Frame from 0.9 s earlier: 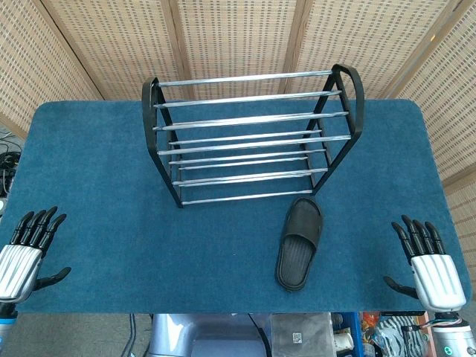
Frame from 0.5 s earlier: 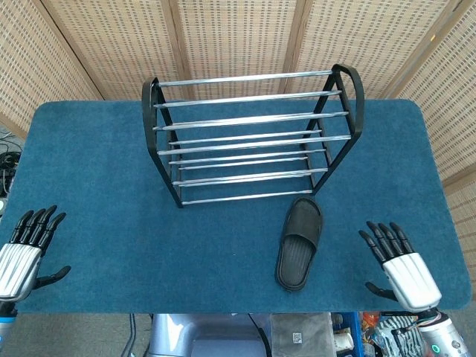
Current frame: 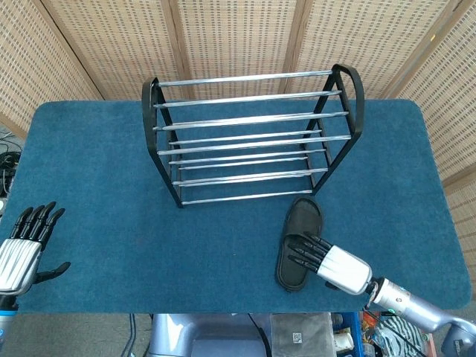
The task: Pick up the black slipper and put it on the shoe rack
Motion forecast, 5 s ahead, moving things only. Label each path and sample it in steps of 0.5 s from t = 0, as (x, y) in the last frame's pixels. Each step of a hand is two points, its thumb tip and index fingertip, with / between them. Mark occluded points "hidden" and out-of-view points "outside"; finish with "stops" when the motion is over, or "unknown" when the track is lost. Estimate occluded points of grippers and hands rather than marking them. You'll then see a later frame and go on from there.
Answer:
black slipper: (299, 243) (299, 243) (299, 243) (299, 244) (306, 250) (313, 250) (299, 217) (286, 168) (285, 145) (278, 145) (272, 148)
left robot hand: (69, 264)/(64, 210) (71, 261)/(65, 207) (71, 260)/(66, 206) (71, 259)/(67, 205) (72, 260)/(67, 206) (73, 261)/(69, 206) (73, 259)/(67, 205) (71, 255)/(65, 201) stops
right robot hand: (326, 284)/(289, 257) (293, 280)/(268, 266) (291, 278)/(267, 265) (289, 277)/(270, 267) (295, 285)/(279, 277) (302, 295)/(286, 286) (289, 270)/(272, 261) (267, 219)/(253, 209) (261, 195)/(247, 184) (260, 192)/(241, 178) (267, 202)/(243, 186)

